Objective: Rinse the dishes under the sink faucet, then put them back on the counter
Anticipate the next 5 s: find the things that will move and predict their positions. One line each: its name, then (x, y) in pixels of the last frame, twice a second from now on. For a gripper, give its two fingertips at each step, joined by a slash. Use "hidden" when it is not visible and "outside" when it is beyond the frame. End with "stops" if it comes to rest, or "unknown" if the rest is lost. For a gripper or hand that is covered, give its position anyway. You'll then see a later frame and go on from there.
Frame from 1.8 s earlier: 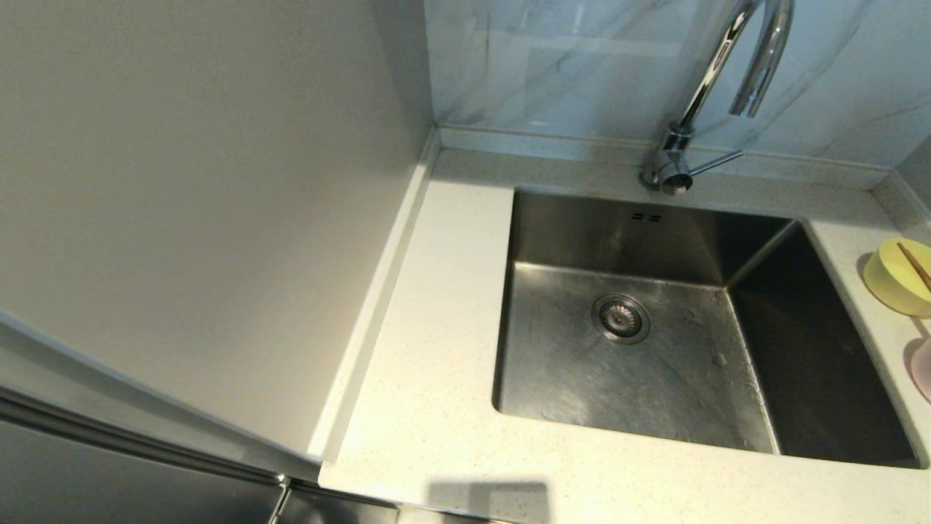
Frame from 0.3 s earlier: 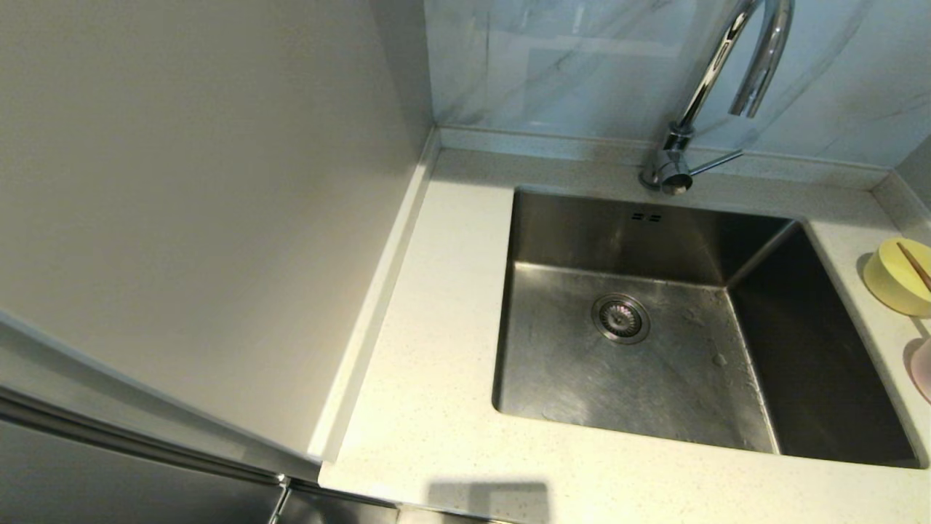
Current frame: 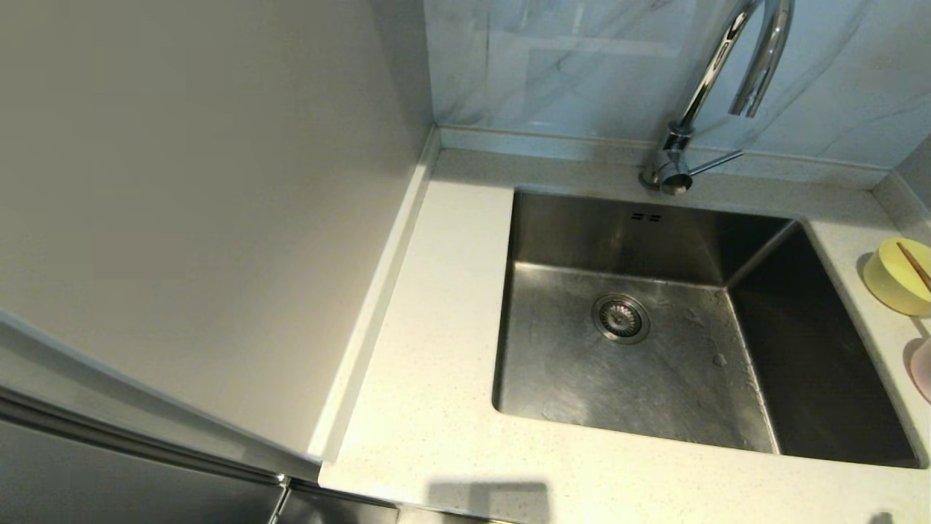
robot's right gripper: outside outside outside outside outside outside outside outside outside outside (930, 319)/outside

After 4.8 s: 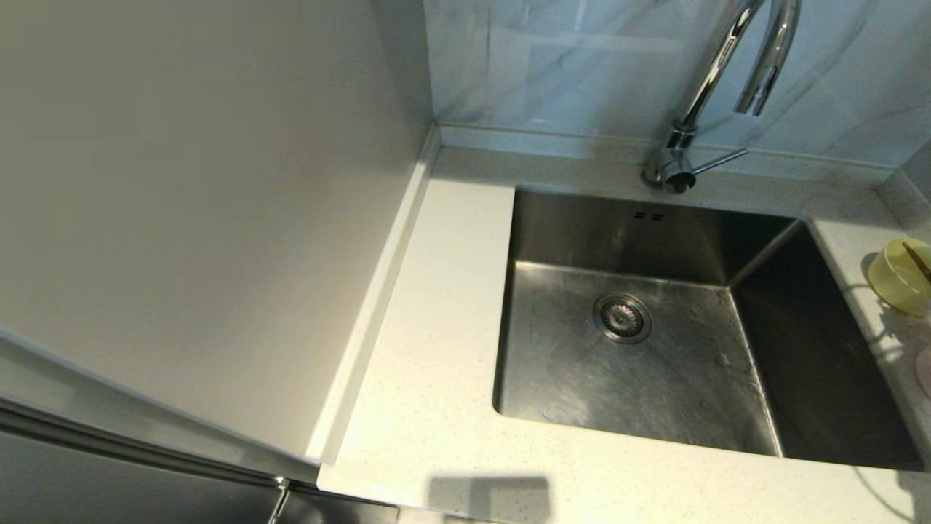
wooden chopstick: (919, 271) (920, 269) (921, 267) (922, 265) (924, 262) (925, 240) (905, 252) (853, 303) (798, 330) (759, 346) (736, 352)
wooden chopstick: (921, 268) (922, 266) (923, 265) (924, 263) (925, 261) (926, 239) (907, 250) (856, 302) (803, 330) (763, 347) (741, 355)
robot's right gripper: outside (925, 323)/outside (930, 326)/outside outside outside outside (920, 292)/(927, 292) (837, 301)/(843, 299) (785, 325)/(791, 323) (742, 338)/(748, 337) (726, 338)/(731, 337)

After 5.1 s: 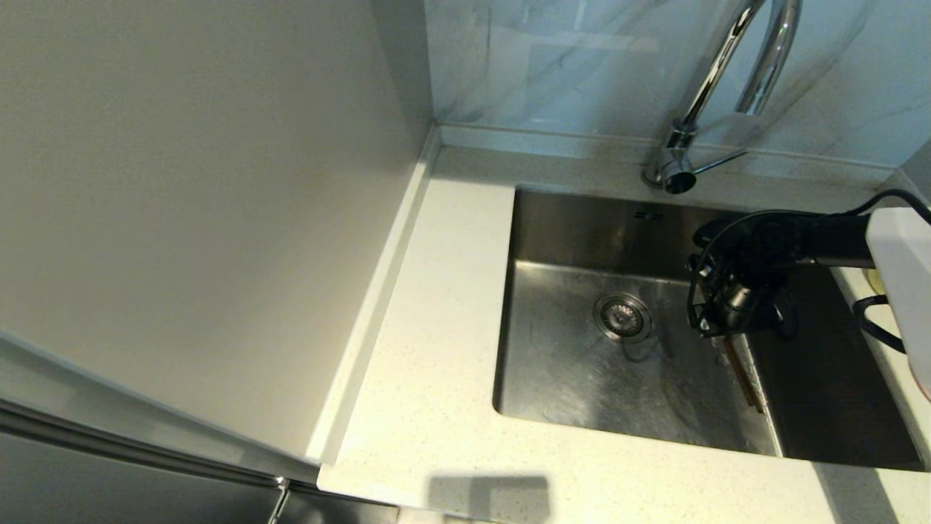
wooden chopstick: (730, 354) (698, 360) (669, 364) (656, 364) stops
robot's right gripper: (724, 340)/(729, 340) (706, 350)/(735, 345) (712, 328)/(765, 322) (794, 258)/(870, 243) (873, 239)/(929, 230) outside (929, 250)/outside (893, 267)/outside (873, 272)/outside (869, 284)/(929, 279) (888, 275)/(890, 275)

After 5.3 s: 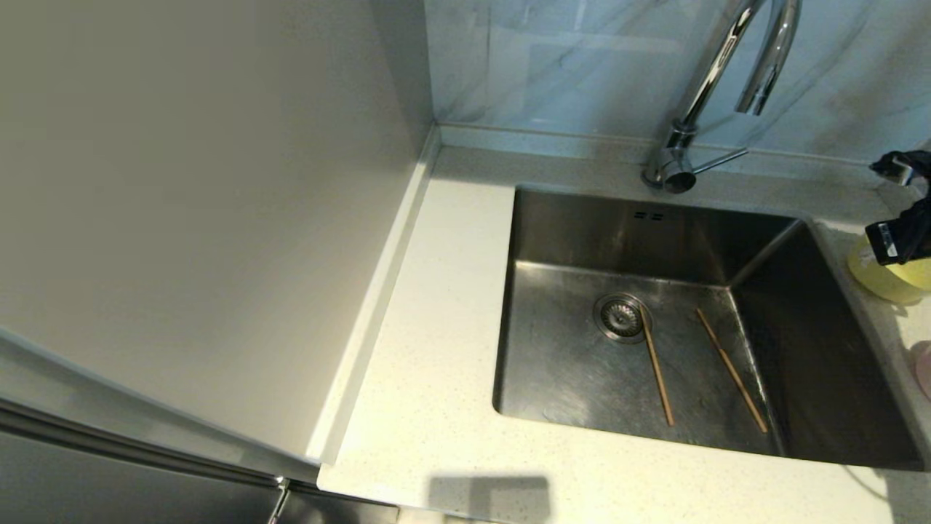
yellow bowl: (895, 265) (852, 263) (790, 304) (746, 313) (707, 321) (695, 329) stops
robot's right gripper: (866, 261)/(868, 260) (823, 255)/(824, 255) (757, 310)/(759, 309) (695, 322)/(696, 322) (672, 325)/(673, 325) (654, 327)/(687, 318) (681, 318)/(711, 311) (790, 303)/(792, 303) outside outside (928, 368)/outside

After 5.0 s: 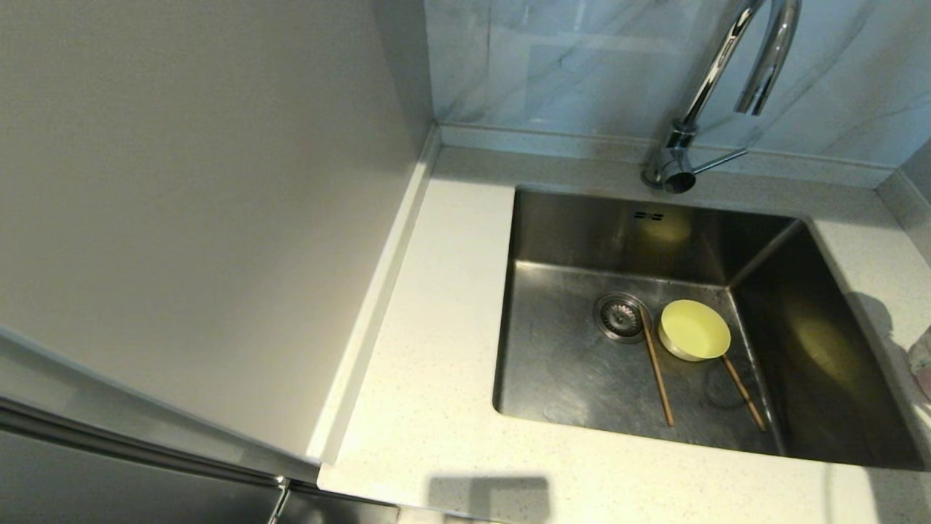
pink bowl: (927, 371) (927, 371) (927, 371) (924, 361) (883, 331) (779, 302) (692, 315) (655, 341) (640, 345) stops
robot's right gripper: (928, 368)/outside (904, 387)/outside outside outside (849, 324)/(852, 323) (725, 300)/(727, 300) (651, 324)/(653, 323) (624, 352)/(626, 351) (609, 354)/(610, 353) (607, 354)/(608, 354) (603, 352)/(630, 342)

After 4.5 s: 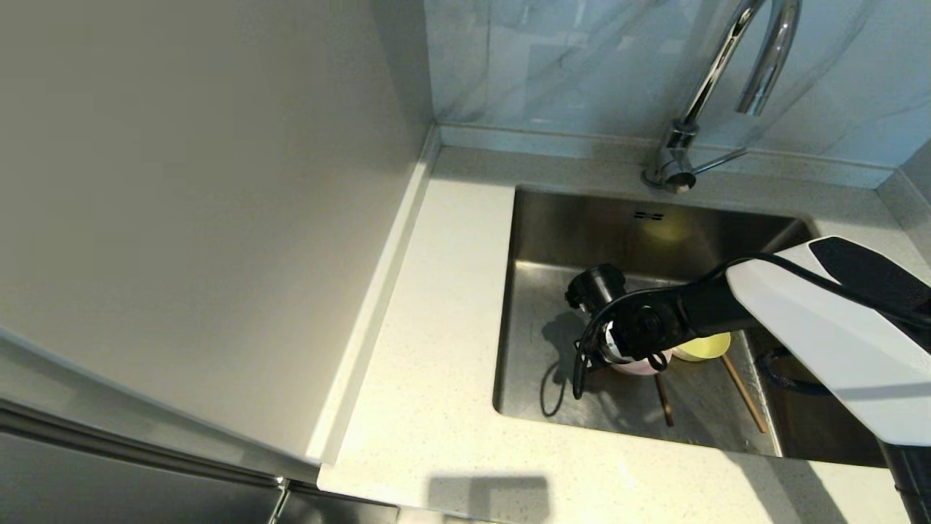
robot's right gripper: (607, 354)/(608, 354) (603, 352)/(628, 343) (641, 320)/(693, 303) outside outside outside outside (858, 56)/(860, 56) (785, 93)/(787, 93) (744, 118)/(746, 118) (736, 126)/(738, 126)

